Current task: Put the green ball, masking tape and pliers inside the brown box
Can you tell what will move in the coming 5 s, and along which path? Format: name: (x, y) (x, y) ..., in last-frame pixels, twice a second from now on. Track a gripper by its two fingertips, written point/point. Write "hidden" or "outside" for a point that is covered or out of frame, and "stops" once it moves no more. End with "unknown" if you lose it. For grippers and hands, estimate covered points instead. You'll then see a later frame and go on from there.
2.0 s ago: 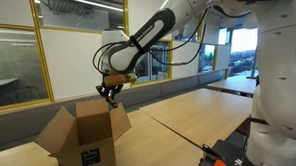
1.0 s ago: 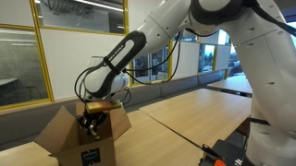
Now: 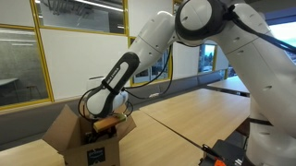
brown cardboard box: (91, 139) (111, 136) (135, 132) (154, 128) (162, 126) (169, 123) (174, 122) stops
gripper: (109, 142)/(93, 151) (124, 138)/(111, 149) (147, 134)/(137, 143) (166, 126)/(158, 135) (179, 120)/(172, 128) (181, 107)/(174, 114) (170, 86)/(162, 93) (154, 78)/(144, 85) (143, 85)/(131, 90) (138, 103)/(126, 107) (140, 126)/(128, 131)

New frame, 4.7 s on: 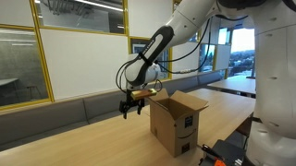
brown cardboard box: (174, 122) (174, 122) (179, 120) (183, 119) (188, 117) (195, 113) (201, 110) (203, 108) stops
gripper: (138, 114)/(126, 118) (145, 133)/(133, 140) (160, 133)/(153, 144) (170, 133)/(165, 144) (183, 127)/(177, 138) (194, 122)/(188, 132) (202, 117)/(196, 125) (206, 111)/(198, 119) (196, 99)/(188, 106) (181, 89)/(171, 94) (168, 79)/(157, 83)

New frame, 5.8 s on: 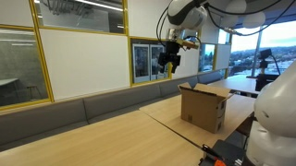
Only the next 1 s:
gripper: (173, 73)/(163, 73) (184, 75)/(174, 76) (187, 75)/(177, 77)

